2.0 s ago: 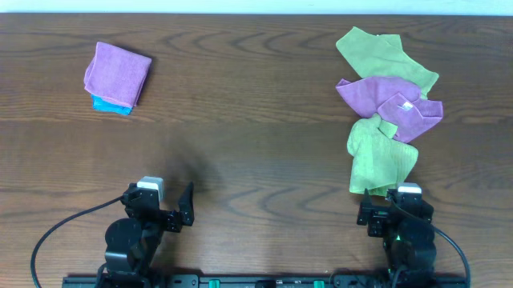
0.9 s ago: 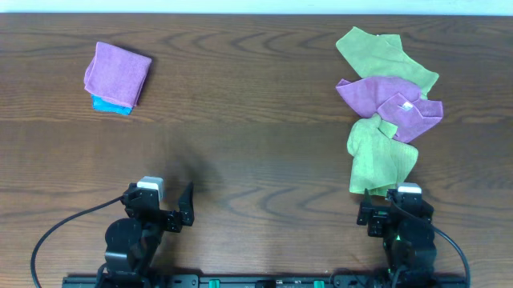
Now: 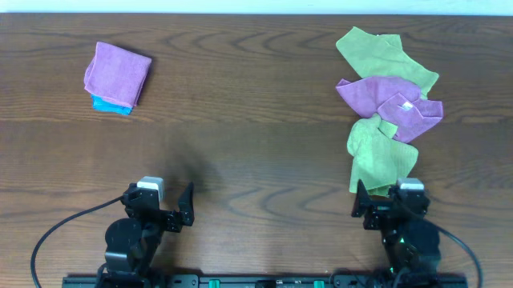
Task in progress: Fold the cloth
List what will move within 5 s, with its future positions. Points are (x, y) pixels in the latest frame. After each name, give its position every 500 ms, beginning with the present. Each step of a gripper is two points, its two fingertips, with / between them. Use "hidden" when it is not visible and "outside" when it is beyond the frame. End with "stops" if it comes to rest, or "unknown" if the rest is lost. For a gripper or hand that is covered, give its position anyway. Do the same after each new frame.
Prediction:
green cloth with white tag: (380, 157) (380, 157) (380, 157) (380, 157) (379, 158) (361, 160) (279, 151) (228, 152) (231, 159) stops
robot's right gripper: (359, 181)/(402, 182) (356, 163)/(388, 167) (335, 147)/(368, 158) (349, 155)/(388, 166) (369, 165)/(370, 166) (348, 165)/(348, 165) (244, 129)/(244, 129) (291, 133)/(332, 133) (260, 152)/(288, 136) (255, 156)/(273, 143) (252, 151)/(268, 140)

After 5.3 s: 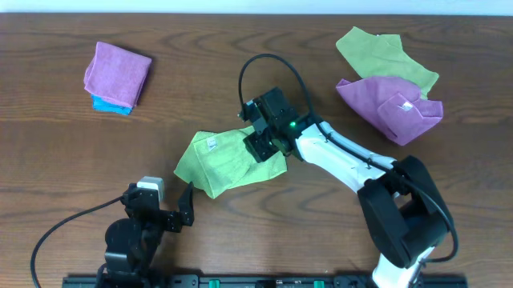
green cloth with white tag: (231, 159) (230, 160) (227, 152) (222, 142) (219, 135) (219, 135) (219, 135) (227, 136) (252, 137) (258, 137) (258, 137)
robot's right gripper: (247, 149)/(264, 136) (244, 155)/(257, 144) (247, 148)/(247, 148) (215, 120)/(243, 98) (265, 121)/(265, 121) (267, 114)/(267, 114) (257, 124)/(257, 124) (268, 132)/(268, 132) (322, 135)/(322, 135) (286, 128)/(286, 128) (275, 136)/(275, 136)

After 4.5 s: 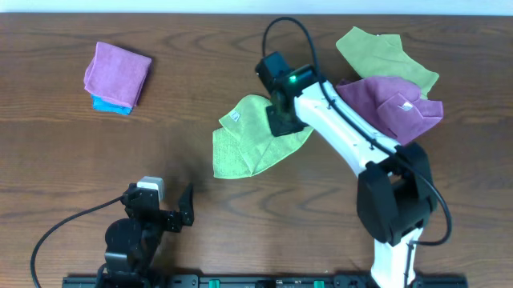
robot's left gripper: (154, 179)/(191, 184) (154, 179)/(191, 184) (154, 179)/(192, 185) (198, 191)/(221, 202) (203, 184)/(225, 191) (201, 148)/(227, 148) (203, 119)/(230, 118) (207, 123)/(232, 122) (217, 121)/(236, 120) (221, 123)/(237, 122) (228, 122)/(228, 121)
robot's right gripper: (286, 128)/(286, 128) (275, 136)/(275, 136) (305, 163)/(305, 163) (334, 206)/(334, 206) (347, 215)/(347, 215) (349, 208)/(349, 208) (337, 211)/(369, 194) (336, 208)/(369, 191) (334, 207)/(368, 189) (327, 210)/(373, 185) (327, 210)/(373, 185)

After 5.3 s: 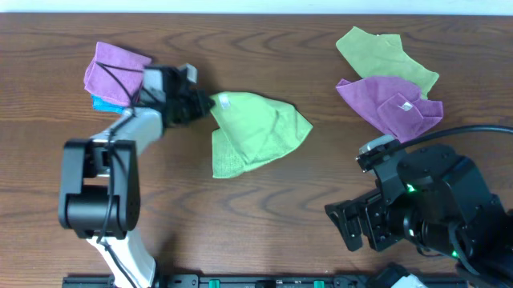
green cloth with white tag: (256, 131) (214, 99) (210, 98) (210, 98) (210, 98) (217, 107) (227, 120) (240, 131) (257, 137) (261, 139) (261, 139)
robot's left gripper: (211, 100)/(211, 100) (169, 56)/(169, 56) (168, 63)/(168, 63) (168, 69)/(169, 68) (170, 69)/(171, 69) (171, 75)/(171, 75) (170, 96)/(171, 95) (169, 132)/(170, 131) (159, 149)/(176, 144) (194, 144)/(195, 144) (259, 160)/(260, 160)
robot's right gripper: (327, 209)/(374, 185) (309, 190)/(356, 168) (230, 117)/(254, 98) (220, 97)/(220, 97) (220, 119)/(220, 119) (231, 128)/(231, 128) (266, 126)/(266, 126) (302, 125)/(302, 125) (328, 145)/(328, 145) (339, 113)/(339, 113) (362, 98)/(362, 98)

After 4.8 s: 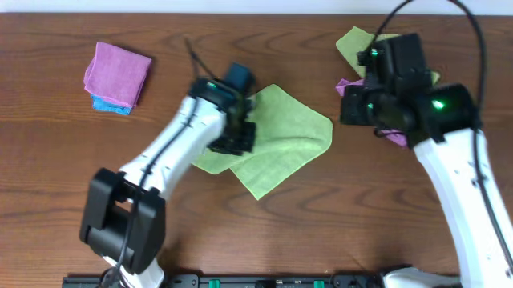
green cloth with white tag: (261, 139) (261, 139) (256, 145) (251, 150) (248, 154) (248, 154) (248, 154) (243, 166) stops
robot's left gripper: (241, 152)/(241, 152) (266, 188)/(266, 189) (263, 186)/(264, 186) (219, 226)/(219, 226) (227, 213)/(228, 214) (233, 195)/(234, 195) (228, 200)/(228, 200) (219, 219)/(220, 219) stops
robot's right gripper: (350, 104)/(350, 104) (378, 88)/(378, 88) (375, 88)/(375, 88) (374, 88)/(374, 88) (374, 89)/(374, 89) (374, 92)/(374, 92) (374, 92)/(374, 92) (371, 92)/(371, 92) (308, 112)/(322, 113) (276, 121)/(286, 120) (276, 114)/(291, 114)

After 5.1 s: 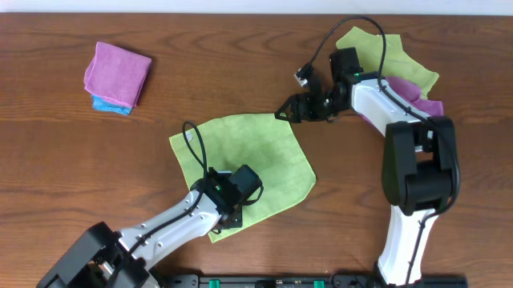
robot's right gripper: (276, 116)/(291, 115) (265, 119)/(278, 121) (246, 87)/(253, 83) (268, 59)/(268, 59) (321, 32)/(321, 32) (359, 62)/(359, 62) (381, 68)/(381, 68) (298, 96)/(298, 96) (274, 140)/(274, 140) (280, 144)/(280, 144) (283, 153)/(283, 153)

